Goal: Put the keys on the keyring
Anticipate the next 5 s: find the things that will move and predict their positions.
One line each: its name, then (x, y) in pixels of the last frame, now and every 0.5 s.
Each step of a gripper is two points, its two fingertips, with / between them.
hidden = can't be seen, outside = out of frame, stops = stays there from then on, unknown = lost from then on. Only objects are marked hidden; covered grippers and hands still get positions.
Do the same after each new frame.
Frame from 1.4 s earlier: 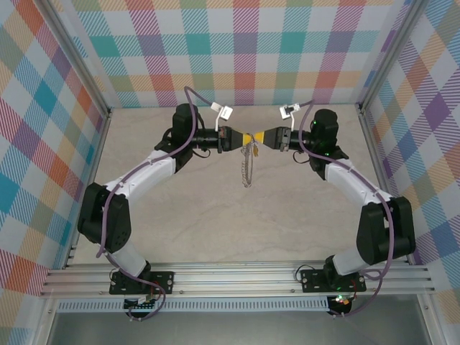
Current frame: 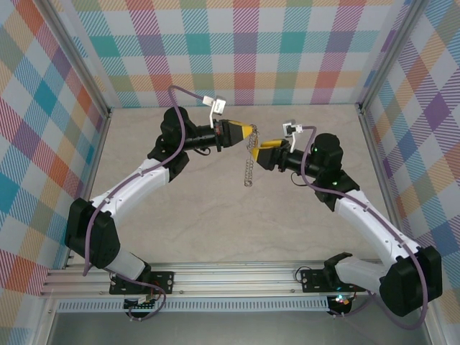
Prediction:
large metal keyring with small rings: (251, 156) (246, 156) (242, 156) (239, 156) (243, 155) (249, 155) (250, 153) stops
robot's right gripper: (253, 150)/(261, 145) (253, 142)/(258, 139) (252, 144)/(252, 144) (245, 146)/(246, 145) (249, 148)/(253, 145) (265, 138)/(269, 136) (262, 125)/(264, 124) (259, 124)/(260, 124) stops

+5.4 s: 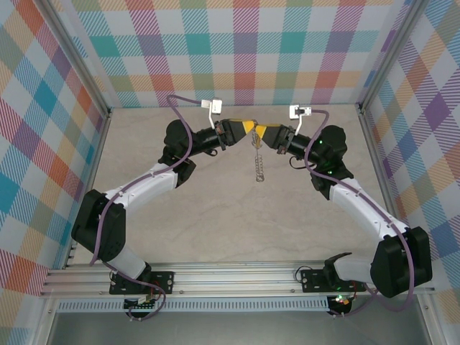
large metal keyring with small rings: (258, 152) (251, 150) (254, 147) (256, 154) (252, 155) (248, 155) (248, 157) (249, 158) (251, 155) (253, 153) (254, 151)
robot's left gripper: (253, 124)/(253, 124) (253, 123)/(253, 123) (240, 118)/(243, 121) (247, 122)/(249, 126) (248, 130)/(250, 132) (248, 129)/(249, 132) (250, 131)/(251, 133) (251, 132)/(252, 134) (252, 134)/(253, 134) (255, 135)/(255, 135) (252, 123)/(252, 123)
robot's right gripper: (257, 128)/(258, 128) (257, 127)/(257, 127) (263, 127)/(263, 126) (257, 132)/(257, 132) (256, 134)/(256, 134) (256, 135)/(256, 135) (256, 135)/(256, 135) (256, 134)/(256, 134) (256, 135)/(256, 135) (259, 132)/(260, 131) (271, 132)/(276, 131)

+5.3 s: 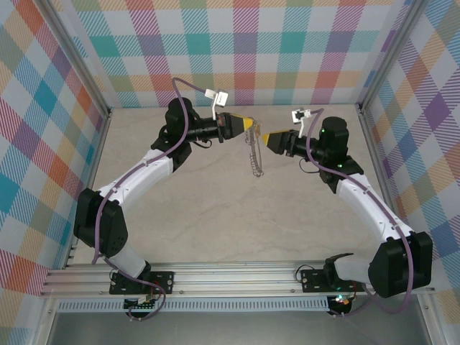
large metal keyring with small rings: (254, 149) (252, 147) (253, 149) (250, 148) (241, 149) (244, 150) (253, 150) (251, 149) (248, 152) (252, 150) (251, 147)
yellow-headed key: (257, 134) (255, 140) (258, 137) (254, 136) (248, 143) (251, 143) (256, 140) (254, 140) (247, 144) (254, 140) (254, 138)
robot's right gripper: (263, 137)/(270, 135) (253, 137)/(261, 133) (256, 134)/(258, 133) (255, 137)/(255, 136) (246, 145)/(247, 145) (248, 147)/(251, 144) (265, 138)/(268, 135) (259, 128)/(260, 127) (252, 134)/(253, 134) (255, 128)/(256, 128) (253, 125)/(254, 124)

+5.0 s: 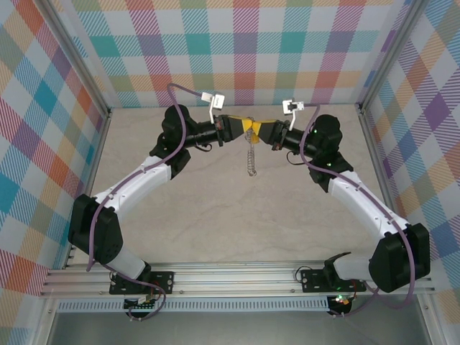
large metal keyring with small rings: (251, 147) (252, 149) (254, 150) (254, 152) (254, 156) (254, 157) (254, 155) (255, 153) (259, 151) stops
yellow-headed key: (254, 138) (258, 141) (260, 142) (260, 144) (259, 145) (259, 145) (261, 144) (261, 142) (262, 141) (264, 144) (265, 145)
robot's left gripper: (252, 123)/(252, 123) (252, 122)/(252, 122) (244, 117)/(248, 121) (251, 125)/(252, 127) (250, 128)/(252, 130) (251, 130)/(252, 131) (253, 132)/(253, 132) (255, 134)/(255, 135) (257, 127)/(257, 127) (261, 131)/(261, 131) (262, 131)/(262, 131)
robot's right gripper: (253, 125)/(254, 124) (256, 124)/(256, 124) (262, 127)/(262, 127) (257, 132)/(257, 132) (256, 134)/(256, 134) (256, 132)/(256, 132) (256, 132)/(256, 132) (263, 136)/(264, 135) (267, 139)/(271, 137) (265, 141)/(269, 137) (265, 146)/(269, 140)

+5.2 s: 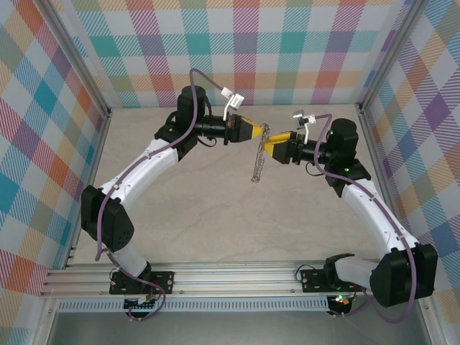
yellow-headed key: (266, 145) (263, 146) (262, 145) (256, 146) (261, 141) (261, 140) stops
robot's left gripper: (262, 131)/(262, 131) (263, 132)/(263, 132) (262, 128)/(262, 128) (262, 130)/(262, 130) (260, 125)/(260, 125) (260, 125)/(260, 125) (260, 124)/(260, 124) (260, 124)/(260, 124) (260, 124)/(260, 124) (259, 124)/(261, 125) (245, 114)/(250, 118)
robot's right gripper: (265, 146)/(269, 140) (260, 147)/(263, 144) (260, 145)/(260, 145) (253, 146)/(253, 145) (258, 151)/(263, 148) (271, 141)/(275, 139) (267, 123)/(270, 123) (265, 121)/(266, 120) stops

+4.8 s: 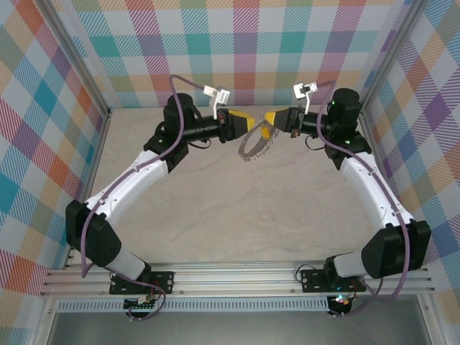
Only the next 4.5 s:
large metal keyring with small rings: (257, 139) (256, 156) (257, 160) (256, 155) (258, 157) (261, 160) (259, 157) (258, 154) stops
yellow-headed key: (267, 134) (258, 146) (258, 150) (257, 148) (259, 148) (262, 147) (262, 147) (262, 146) stops
robot's left gripper: (249, 117)/(253, 120) (250, 121)/(253, 124) (252, 130)/(254, 133) (254, 132)/(255, 134) (257, 132)/(259, 135) (260, 134)/(260, 134) (261, 133)/(261, 133) (261, 130)/(261, 130) stops
robot's right gripper: (266, 116)/(266, 116) (261, 130)/(261, 130) (261, 132)/(261, 132) (260, 132)/(261, 132) (260, 131)/(260, 131) (261, 131)/(261, 131) (277, 135)/(281, 133) (262, 145)/(266, 143) (261, 142)/(262, 141) (261, 143)/(261, 143)

